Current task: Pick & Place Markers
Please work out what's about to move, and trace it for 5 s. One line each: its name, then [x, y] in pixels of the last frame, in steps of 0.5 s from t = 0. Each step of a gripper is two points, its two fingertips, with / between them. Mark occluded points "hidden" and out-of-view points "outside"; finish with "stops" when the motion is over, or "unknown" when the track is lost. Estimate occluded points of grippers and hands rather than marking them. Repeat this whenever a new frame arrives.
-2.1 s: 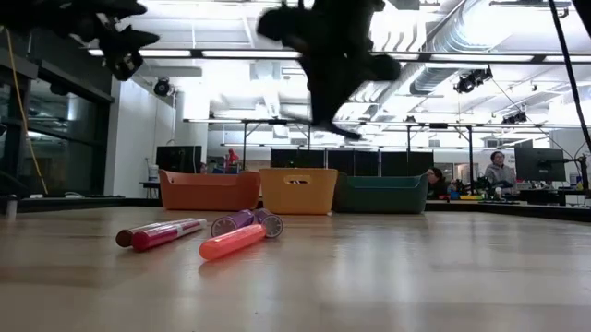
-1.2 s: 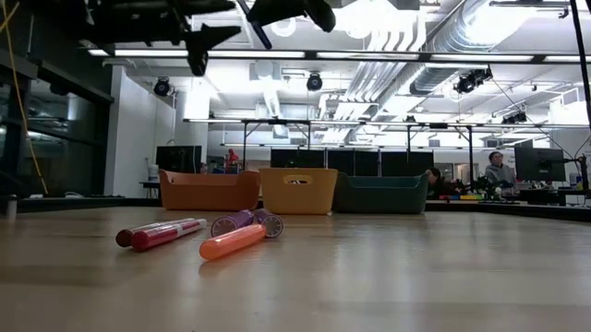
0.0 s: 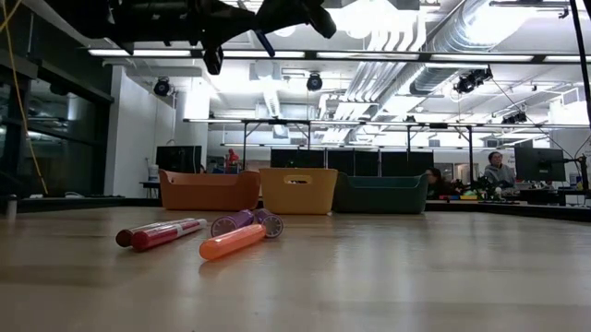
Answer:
blue marker: [256, 28] [256, 28] [253, 25] [246, 47] [238, 69] [231, 91] [220, 127] [211, 155] hidden hidden hidden
robot's left gripper: [257, 19]/[257, 16] [258, 21]/[255, 7] [257, 17]/[256, 13] [257, 17]/[256, 13] [250, 60]/[250, 57] [236, 86]/[237, 84] [229, 130]/[230, 129] [219, 158]/[219, 158] [210, 179]/[210, 180] [203, 180]/[201, 181] [193, 167]/[193, 169]
robot's right gripper: [255, 29]/[257, 31] [254, 28]/[255, 30] [250, 25]/[252, 27] [244, 18]/[254, 31] [300, 39]/[312, 48] [331, 72]/[339, 75] [343, 94]/[347, 96] [346, 96]/[349, 99] [346, 96]/[349, 99] [346, 95]/[349, 99] [351, 97]/[355, 102]

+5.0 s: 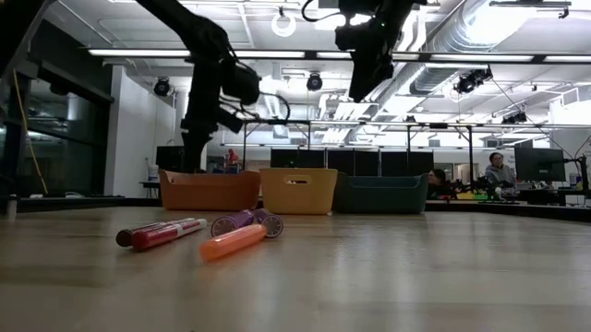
dark purple marker: [268, 222] [268, 222] [268, 222] [268, 222] [268, 222] [268, 222] [271, 222] [288, 222] [309, 221] [318, 221] [324, 220]
robot's left gripper: [193, 167]/[193, 169] [198, 134]/[198, 134] [173, 118]/[171, 118] [141, 110]/[138, 107] [135, 93]/[131, 89] [131, 89]/[127, 85] stops
robot's right gripper: [351, 97]/[355, 102] [351, 89]/[356, 96] [340, 63]/[351, 76] [262, 33]/[281, 59] [236, 131]/[266, 149] [252, 175]/[285, 187] [255, 208]/[290, 217] [263, 233]/[297, 238] [323, 255]/[358, 252] [333, 256]/[362, 254] [350, 255]/[358, 253]

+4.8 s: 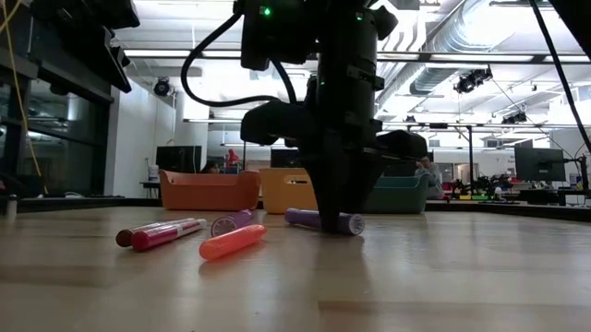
dark purple marker: [324, 220] [323, 220] [342, 181] [368, 139] [377, 130] [374, 155] [373, 182] hidden hidden hidden hidden
robot's left gripper: [129, 90]/[124, 86] [129, 90]/[124, 86] [129, 90]/[124, 86] [129, 90]/[124, 86] [128, 90]/[124, 85] [133, 90]/[133, 85] [142, 86]/[143, 80] [142, 86]/[143, 80] [142, 86]/[143, 80] [141, 82]/[141, 75] [140, 81]/[138, 72]
robot's right gripper: [350, 255]/[359, 253] [345, 251]/[354, 250] [356, 192]/[362, 191] [397, 126]/[400, 125] [396, 132]/[396, 131] [393, 155]/[393, 155] [389, 186]/[388, 186] [392, 191]/[390, 191] [388, 175]/[390, 173] [379, 134]/[385, 135] [399, 103]/[406, 103]

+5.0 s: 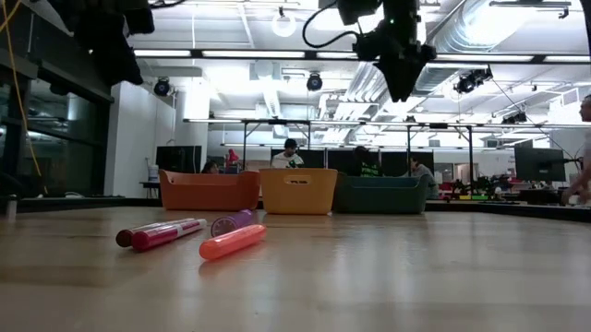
brown marker: [155, 231] [155, 231] [155, 231] [155, 231] [155, 231] [155, 231] [155, 231] [155, 231] [155, 231] [147, 231] [136, 231]
robot's left gripper: [140, 81]/[138, 72] [120, 135]/[123, 127] [144, 139]/[152, 131] [168, 172]/[182, 163] [181, 185]/[198, 179] [150, 190]/[168, 186] [154, 210]/[172, 207] [162, 209]/[180, 205] [166, 209]/[184, 205] [164, 234]/[182, 231] [142, 238]/[160, 237]
robot's right gripper: [399, 103]/[406, 103] [400, 86]/[407, 85] [429, 46]/[433, 46] [443, 42]/[447, 41] [422, 27]/[421, 34] [437, 38]/[435, 47] [448, 47]/[442, 57] stops

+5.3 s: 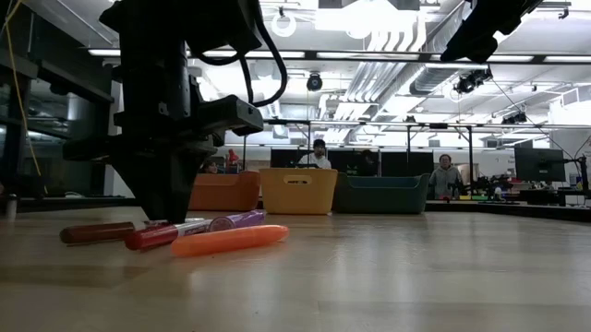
brown marker: [130, 231] [116, 229] [107, 228] [117, 230] [117, 230] [117, 230] [117, 230] [119, 230] [120, 230] [142, 214] [183, 164]
robot's left gripper: [143, 239]/[154, 238] [146, 239]/[148, 239] [157, 197]/[157, 197] [177, 181]/[178, 181] [156, 200]/[180, 197] [107, 252]/[129, 261] [115, 261]/[134, 269] [134, 266]/[138, 268] [137, 261]/[140, 262] [162, 228]/[164, 229] [192, 161]/[193, 162]

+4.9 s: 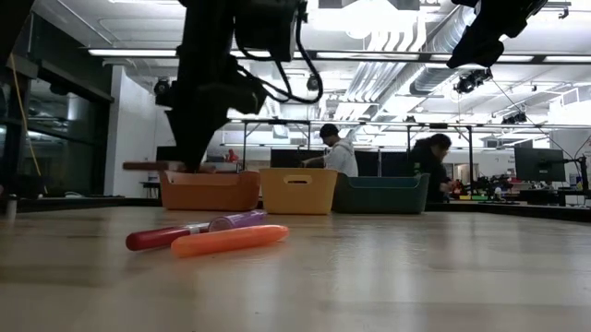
brown marker: [180, 167] [195, 154] [198, 164] [201, 173] [204, 180] hidden hidden hidden hidden hidden hidden
red marker: [175, 234] [163, 233] [165, 234] stops
robot's left gripper: [189, 171]/[190, 171] [203, 157]/[204, 158] [209, 163]/[209, 163] [218, 170]/[218, 171] [216, 182]/[215, 183] [205, 179]/[201, 182] [185, 170]/[182, 173] [190, 145]/[194, 146] [206, 135]/[213, 135] [212, 136]/[223, 133] [176, 181]/[191, 181]
robot's right gripper: [453, 54]/[448, 65] [447, 56]/[445, 66] [442, 61]/[443, 71] [438, 67]/[442, 75] [436, 72]/[440, 80] [432, 83]/[436, 90] [434, 81]/[437, 88] [440, 83]/[442, 91] [450, 85]/[450, 93] stops

